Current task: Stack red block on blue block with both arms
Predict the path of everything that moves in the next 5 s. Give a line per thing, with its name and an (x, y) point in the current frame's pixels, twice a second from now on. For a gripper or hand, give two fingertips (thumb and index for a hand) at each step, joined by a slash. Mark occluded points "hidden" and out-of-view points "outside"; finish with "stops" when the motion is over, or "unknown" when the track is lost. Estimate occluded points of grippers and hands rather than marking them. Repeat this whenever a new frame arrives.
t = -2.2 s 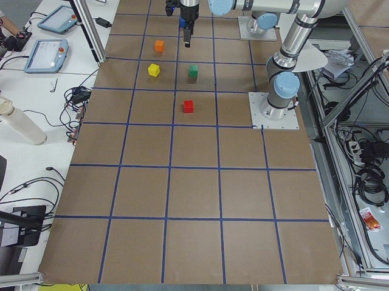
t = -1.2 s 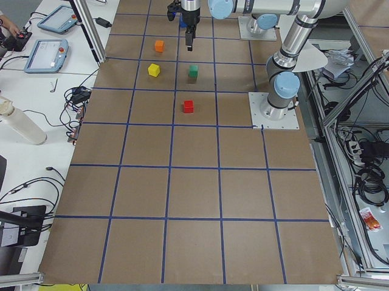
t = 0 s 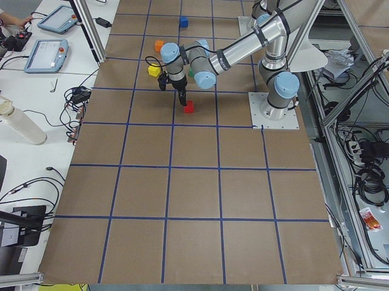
red block: (188, 107) (188, 106) (188, 105) (182, 86) (174, 62) (172, 55) (173, 58) stops
human hand: (29, 18)/(32, 19) (29, 18)/(32, 20) (29, 18)/(33, 21) (30, 18)/(33, 21) (30, 18)/(34, 22) (29, 19)/(32, 23) (29, 20)/(31, 25) (30, 22)/(30, 28) (20, 29)/(18, 33) (13, 34)/(9, 37) (16, 33)/(13, 37)
robot's left gripper: (185, 106)/(185, 93) (188, 111)/(187, 99) (188, 110)/(188, 102) (177, 91)/(178, 84) (170, 61)/(171, 54) (172, 59)/(173, 53) (172, 62)/(174, 55) (167, 57)/(168, 46) (171, 51)/(175, 39) (184, 43)/(188, 30) (178, 46)/(182, 34)
robot's right gripper: outside outside outside outside outside outside outside outside outside outside (181, 8)/outside

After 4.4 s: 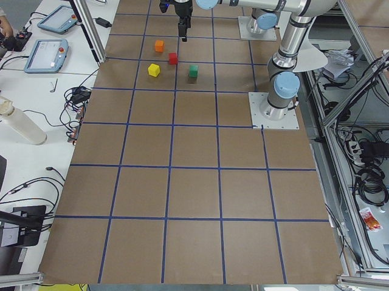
red block: (173, 59) (173, 59) (173, 59) (173, 59) (173, 59) (173, 59) (173, 59) (174, 49) (175, 33) (176, 25) hidden
human hand: (12, 34)/(9, 38) (15, 33)/(12, 37) (18, 33)/(15, 36) stops
robot's left gripper: (185, 43)/(188, 30) (177, 45)/(181, 33) (183, 48)/(186, 36) (183, 49)/(185, 37) (185, 50)/(188, 38) stops
robot's right gripper: outside (184, 4)/outside (176, 23)/(174, 14) (177, 42)/(174, 34) (176, 54)/(173, 46) (175, 60)/(172, 52) (175, 62)/(173, 54) (175, 62)/(174, 57) (175, 45)/(175, 41) (181, 17)/(180, 12) (187, 10)/(185, 6)

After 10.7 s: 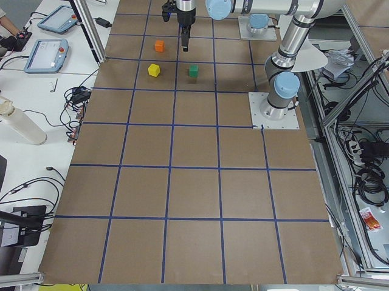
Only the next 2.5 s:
robot's right gripper: (186, 9)/(184, 2) outside outside stops

